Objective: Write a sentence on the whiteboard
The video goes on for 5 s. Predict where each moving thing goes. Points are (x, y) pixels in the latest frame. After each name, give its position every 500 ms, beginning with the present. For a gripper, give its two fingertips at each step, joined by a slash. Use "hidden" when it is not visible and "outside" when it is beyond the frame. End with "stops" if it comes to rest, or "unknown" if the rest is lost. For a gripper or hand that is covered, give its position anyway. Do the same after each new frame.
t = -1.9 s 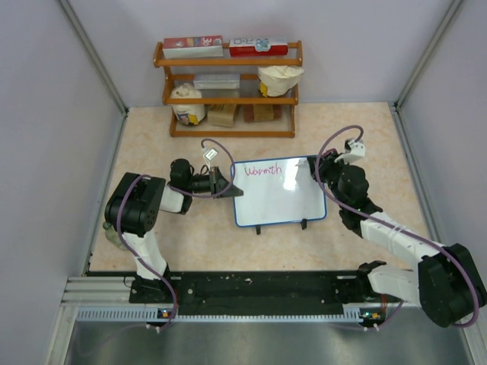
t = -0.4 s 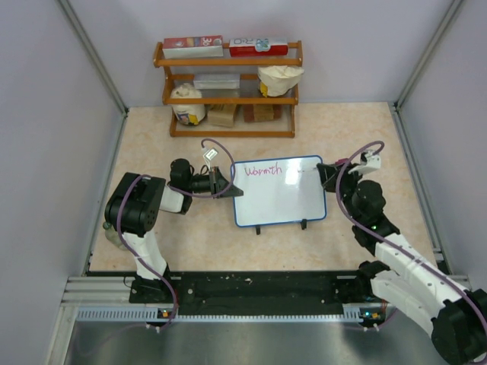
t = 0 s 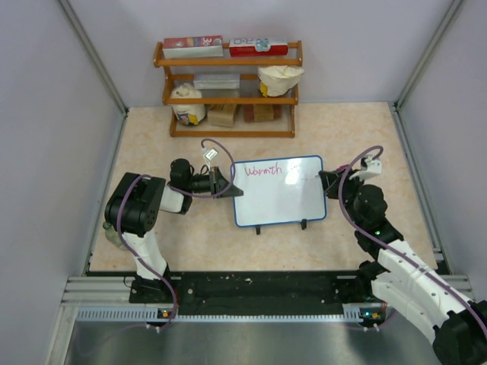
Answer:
marker with magenta cap: (327, 173) (328, 174) (325, 165) (320, 157) (318, 157) (319, 157) stops
robot's right gripper: (322, 171)/(324, 171) (323, 173)/(324, 173) (321, 164)/(323, 164) (316, 152)/(318, 152) (315, 153)/(317, 153) (315, 156)/(317, 156) (319, 157)/(321, 157) (321, 156)/(323, 156) (319, 154)/(321, 155) (318, 154)/(319, 155) (318, 158)/(320, 159)

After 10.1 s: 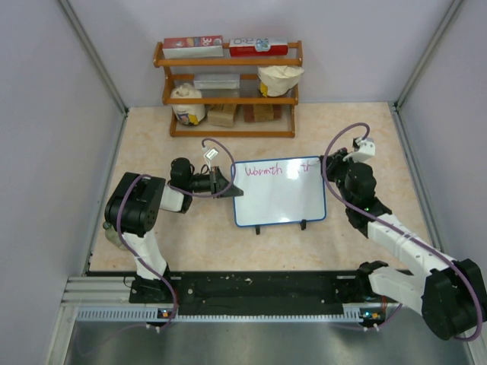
marker with magenta cap: (327, 156) (329, 161) (330, 161) (331, 159) (331, 158) (335, 158) (334, 156) (333, 155) (333, 159) (335, 161) (338, 162)
robot's right gripper: (323, 156)/(325, 156) (324, 161)/(326, 161) (326, 160)/(328, 160) (326, 158)/(328, 158) (326, 157)/(328, 158) (331, 157)/(332, 158) (331, 155)/(333, 156) (327, 155)/(329, 155) (327, 161)/(328, 161) (329, 162)/(331, 162) (333, 162)/(334, 163)

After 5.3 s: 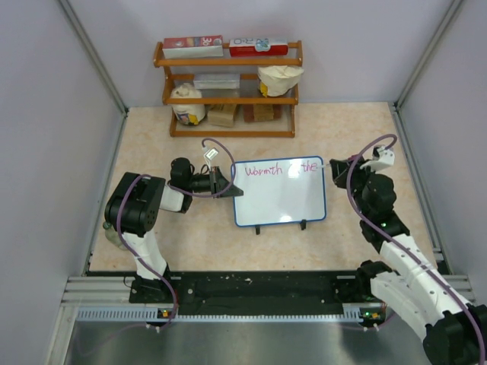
marker with magenta cap: (340, 162) (337, 164) (329, 166) (314, 171) (297, 174) (280, 175) (265, 171) (263, 172) stops
robot's right gripper: (333, 160)/(335, 160) (331, 163)/(333, 163) (326, 165)/(327, 165) (306, 171)/(308, 171) (292, 176)/(293, 175) (273, 174)/(275, 174) (258, 171)/(260, 171) (256, 173)/(258, 172) stops

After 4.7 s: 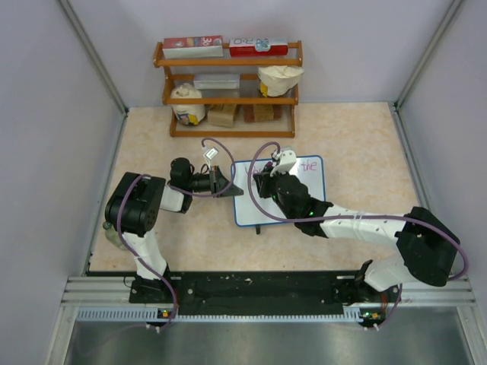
marker with magenta cap: (259, 172) (260, 173) (262, 176) (262, 177) (264, 177) (266, 176) (269, 173) (269, 173) (269, 175) (270, 177) (273, 176)
robot's right gripper: (255, 174)/(257, 174) (256, 175)/(257, 175) (258, 178)/(260, 177) (258, 179)/(260, 178) (255, 180)/(257, 180) (260, 177)/(262, 177) (265, 173)/(266, 173) (265, 173)/(267, 173) (264, 174)/(266, 174) (265, 178)/(267, 178) (268, 177)/(270, 177)

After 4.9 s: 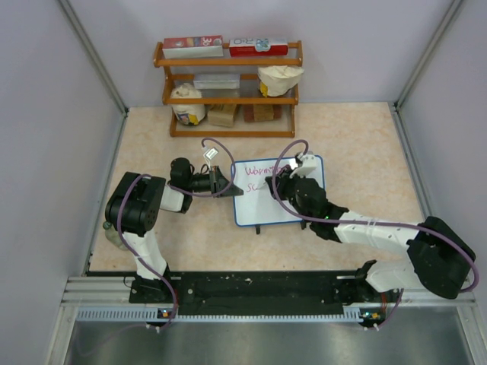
robot's right gripper: (268, 177)/(270, 177) (270, 172)/(272, 172) (270, 173)/(271, 173) (270, 177)/(271, 177) (270, 177)/(272, 177) (272, 168)/(274, 168) (272, 167)/(274, 167) (273, 171)/(274, 171) (273, 174)/(275, 174) stops

